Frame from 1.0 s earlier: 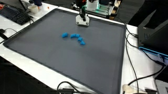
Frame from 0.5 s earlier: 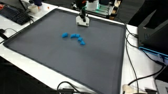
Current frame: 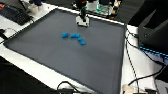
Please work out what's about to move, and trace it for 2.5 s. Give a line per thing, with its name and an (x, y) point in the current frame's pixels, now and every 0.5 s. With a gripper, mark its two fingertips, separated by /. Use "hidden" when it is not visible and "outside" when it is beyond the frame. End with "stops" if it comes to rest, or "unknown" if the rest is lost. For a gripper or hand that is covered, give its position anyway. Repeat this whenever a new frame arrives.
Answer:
gripper: (85, 21)/(85, 22) (85, 21)/(85, 23) (84, 17)/(83, 22) (84, 13)/(83, 18) (80, 6)/(82, 11) (76, 1)/(83, 4)

